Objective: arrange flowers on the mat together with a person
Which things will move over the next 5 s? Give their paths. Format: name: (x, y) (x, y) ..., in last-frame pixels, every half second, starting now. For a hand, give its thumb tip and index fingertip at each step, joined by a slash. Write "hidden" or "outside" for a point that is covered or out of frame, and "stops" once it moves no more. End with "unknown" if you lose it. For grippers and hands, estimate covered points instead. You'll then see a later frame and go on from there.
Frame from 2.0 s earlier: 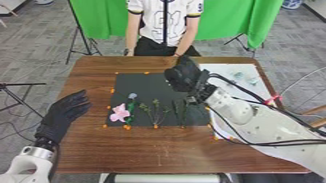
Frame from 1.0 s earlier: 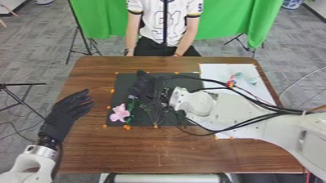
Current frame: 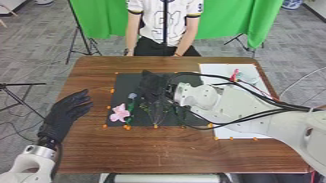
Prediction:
small pink flower: hidden (147, 97) (146, 98) (145, 100) (146, 99) (147, 97) hidden (155, 96) (156, 95) (153, 96) (150, 95)
right robot hand: (143, 98)/(138, 94) (145, 96)/(139, 91) (145, 97)/(139, 90) (144, 98)/(138, 91) (145, 98)/(138, 90) (146, 96)/(137, 88) (148, 93)/(138, 85) (154, 90)/(145, 83) (160, 92)/(155, 86) (162, 92)/(158, 87) (158, 93)/(153, 89)

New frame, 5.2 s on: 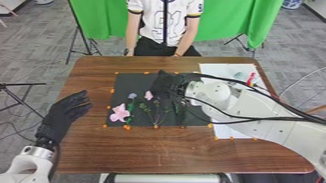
blue-grey flower: (231, 83) hidden hidden (231, 83) (231, 83) (231, 83) hidden hidden hidden (164, 103) (164, 103)
left robot hand: (90, 106)/(87, 90) (88, 107)/(85, 91) (86, 106)/(82, 91) (85, 106)/(80, 89) (90, 105)/(84, 88) (94, 101)/(86, 83) (93, 102)/(85, 85) (93, 103)/(85, 86) stops
right robot hand: (156, 94)/(151, 90) (167, 77)/(162, 70) (198, 69)/(192, 53) (239, 81)/(247, 56) (250, 112)/(257, 91) (244, 110)/(251, 89) (242, 109)/(248, 89) (240, 108)/(245, 88) (238, 106)/(243, 86) (240, 103)/(244, 85) (241, 94)/(242, 77)
human hand on the left: (132, 59)/(129, 63) (132, 59)/(129, 63) (132, 59)/(129, 63) (133, 59)/(129, 63) (145, 58)/(143, 62) (195, 56)/(201, 56) (225, 80)/(231, 81) (196, 86)/(202, 86) (159, 81)/(166, 82) (139, 37)/(144, 37) (136, 48)/(137, 50)

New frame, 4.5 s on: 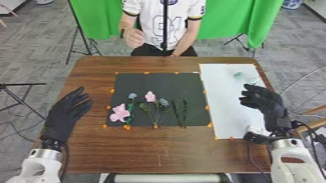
pale blue flower: (253, 81) hidden hidden (253, 81) (253, 81) (253, 81) (248, 79) (217, 70) (180, 77) (179, 84) (178, 90)
right robot hand: (240, 103)/(244, 85) (241, 94)/(242, 77) (242, 84)/(239, 69) (251, 79)/(253, 66) (254, 80)/(256, 69) (254, 82)/(256, 73) (249, 82)/(247, 74) (221, 74)/(217, 66) (184, 78)/(179, 71) (182, 85)/(177, 77) (180, 87)/(175, 78)
human hand on the left: (139, 37)/(144, 37) (136, 48)/(137, 50) (133, 59)/(129, 63) stops

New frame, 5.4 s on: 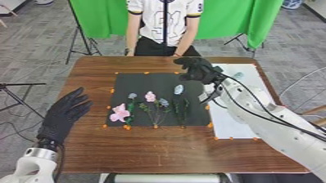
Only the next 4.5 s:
teal flower: (238, 76) hidden (238, 76) (238, 76) hidden hidden hidden (191, 113) stops
left robot hand: (90, 105)/(83, 88) (87, 104)/(80, 86) (90, 104)/(85, 87) (96, 104)/(91, 87) (100, 105)/(96, 89) (100, 106)/(96, 89) (98, 105)/(94, 88) (95, 104)/(91, 88) (92, 103)/(86, 87) (90, 104)/(85, 87)
right robot hand: (179, 78)/(174, 62) (204, 68)/(202, 48) (248, 101)/(257, 79) (238, 104)/(247, 83) (233, 107)/(241, 87) (231, 108)/(238, 88) (229, 108)/(236, 88) (227, 108)/(234, 88) (227, 106)/(234, 86) (224, 107)/(230, 87)
human hand on the left: (133, 59)/(129, 63) (134, 59)/(130, 63) (138, 59)/(134, 63) (199, 64)/(203, 66) (230, 69)/(236, 69) (217, 63)/(222, 63) (188, 50)/(193, 50) (158, 43)/(161, 44) (133, 57)/(128, 62) (132, 59)/(128, 63)

